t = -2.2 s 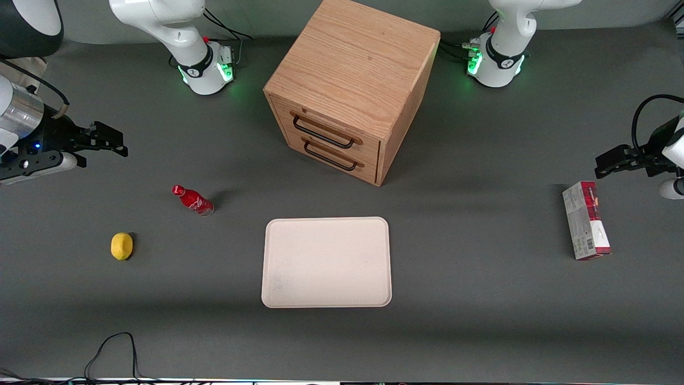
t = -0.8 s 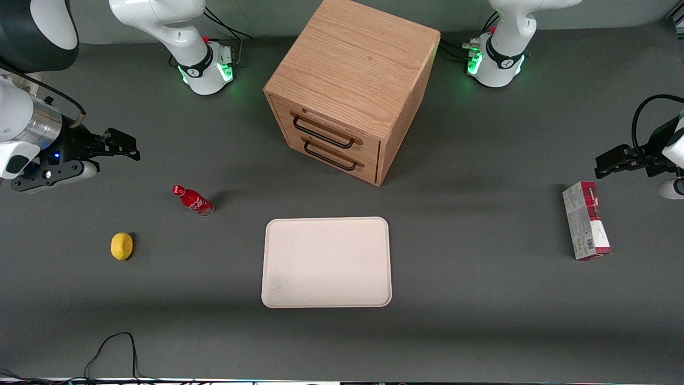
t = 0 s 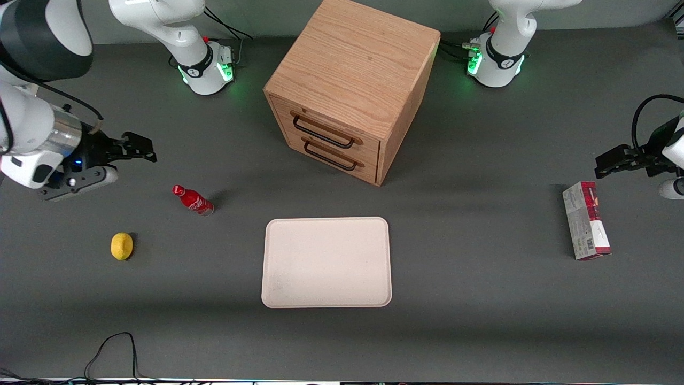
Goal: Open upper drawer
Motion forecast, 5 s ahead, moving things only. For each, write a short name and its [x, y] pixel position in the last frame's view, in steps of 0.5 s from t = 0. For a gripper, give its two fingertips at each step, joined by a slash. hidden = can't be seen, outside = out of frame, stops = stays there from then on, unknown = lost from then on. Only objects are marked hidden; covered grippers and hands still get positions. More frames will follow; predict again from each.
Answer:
gripper: [118, 171]/[154, 159] [180, 177]/[214, 157] [228, 180]/[257, 155] [272, 171]/[294, 140] [289, 166]/[309, 136] [302, 162]/[320, 132] [308, 166]/[326, 136] stops

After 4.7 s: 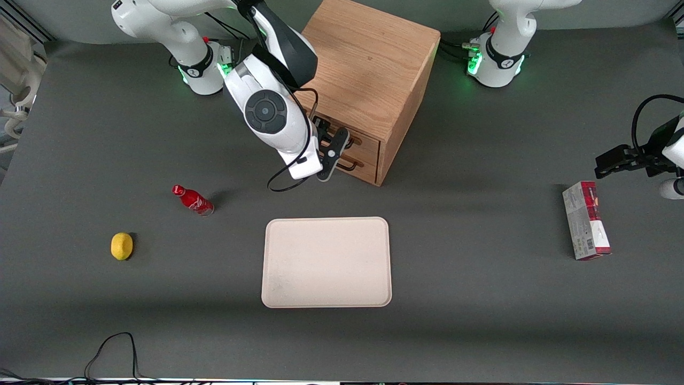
wooden upper drawer with black handle: [348, 84] [346, 87] [343, 94] [340, 100] [334, 110] [329, 120] [325, 127] [322, 133] [318, 139] [317, 143] [313, 149]
gripper: [310, 167]/[325, 138] [308, 173]/[322, 143] [302, 178]/[317, 149] [297, 184]/[313, 155] [293, 188]/[311, 159] [285, 205]/[302, 177] [281, 213]/[299, 184] [277, 221]/[295, 193] [276, 226]/[295, 198] [275, 230]/[294, 201] [271, 237]/[289, 207]

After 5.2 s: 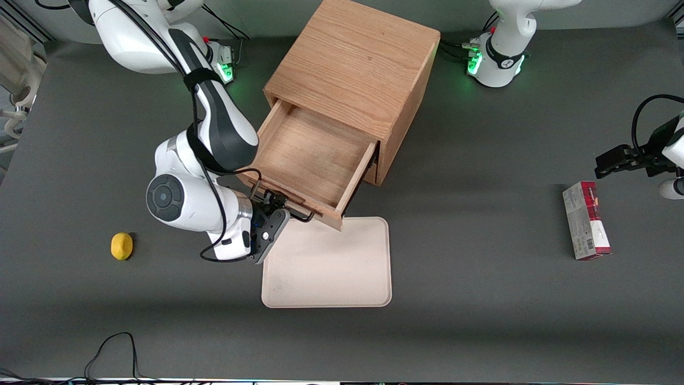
wooden upper drawer with black handle: [312, 152] [309, 157] [306, 162] [304, 166] [303, 168] stops
gripper: [268, 239]/[287, 210] [265, 243]/[283, 213] [259, 250]/[278, 220] [252, 256]/[271, 226] [248, 259]/[268, 230] [248, 259]/[268, 230] [235, 256]/[256, 224] [179, 231]/[205, 199] [122, 186]/[156, 168] [108, 178]/[144, 173] [93, 160]/[129, 153]

